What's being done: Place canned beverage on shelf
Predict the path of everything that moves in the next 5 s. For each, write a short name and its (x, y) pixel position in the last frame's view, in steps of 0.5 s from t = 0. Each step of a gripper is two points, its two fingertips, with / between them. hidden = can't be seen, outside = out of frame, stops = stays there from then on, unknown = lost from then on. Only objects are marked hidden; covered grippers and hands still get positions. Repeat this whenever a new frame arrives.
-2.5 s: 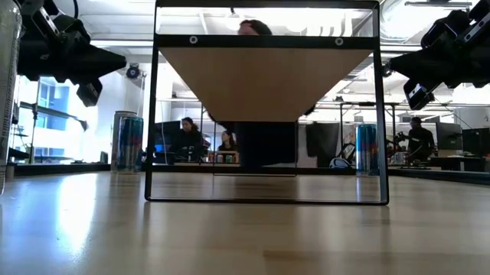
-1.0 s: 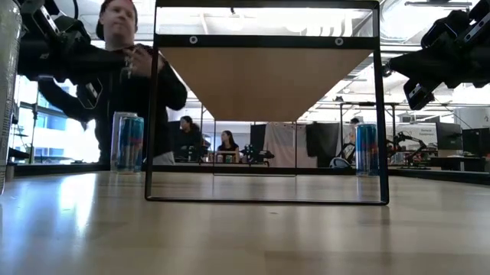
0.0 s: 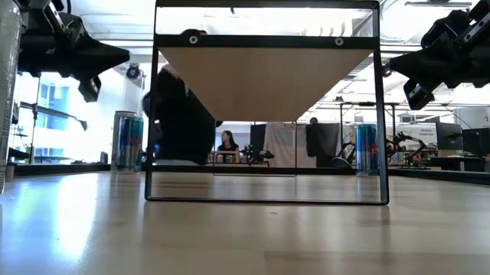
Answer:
robot's left gripper: (130, 59)/(130, 59) (130, 60)/(130, 60) (138, 45)/(135, 26) (170, 24)/(175, 3) (177, 40)/(190, 28) (144, 90)/(163, 87) (124, 104)/(144, 104) (128, 112)/(147, 111) (123, 112)/(143, 113) stops

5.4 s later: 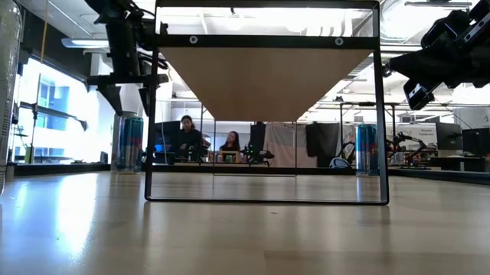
blue beverage can: (130, 144) (130, 144) (132, 144) (132, 144) (138, 131) (143, 121) hidden hidden hidden (238, 14) (228, 40)
robot's left gripper: (122, 113)/(146, 113) (122, 123)/(147, 125) (126, 126)/(150, 128) (126, 126)/(147, 128) (130, 125)/(145, 126) (140, 85)/(153, 80) (190, 5)/outside outside outside (223, 8)/outside (226, 40)/(232, 31)

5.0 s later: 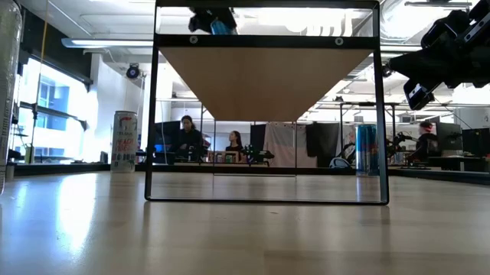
robot's left gripper: (226, 40)/(232, 31) (222, 62)/(227, 58) (223, 65)/(228, 62) (223, 65)/(228, 62) (226, 64)/(230, 59) (225, 65)/(229, 60) (225, 65)/(230, 58) (225, 64)/(231, 57) (225, 52)/(230, 44) (228, 32)/(235, 22) (217, 39)/(228, 31)

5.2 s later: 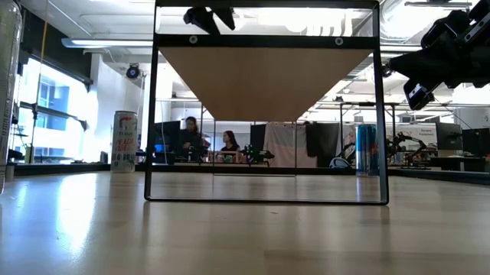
robot's left gripper: (220, 39)/(231, 30) (202, 44)/(219, 39) (212, 42)/(233, 37) (212, 51)/(235, 47) (215, 62)/(238, 59) (218, 67)/(237, 65) (225, 67)/(237, 67) (235, 67)/(245, 64) (242, 45)/(249, 37) (233, 32)/(233, 22) (220, 52)/(219, 45)

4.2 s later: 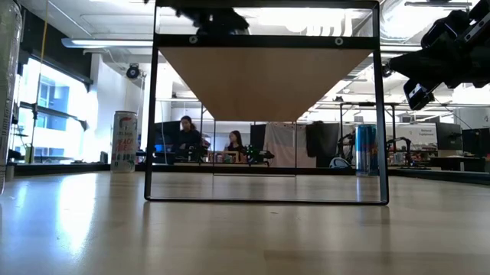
robot's left gripper: (237, 38)/(241, 29) (227, 42)/(228, 35) (219, 52)/(219, 45) (230, 57)/(231, 50) (230, 62)/(230, 56) (231, 70)/(232, 65) stops

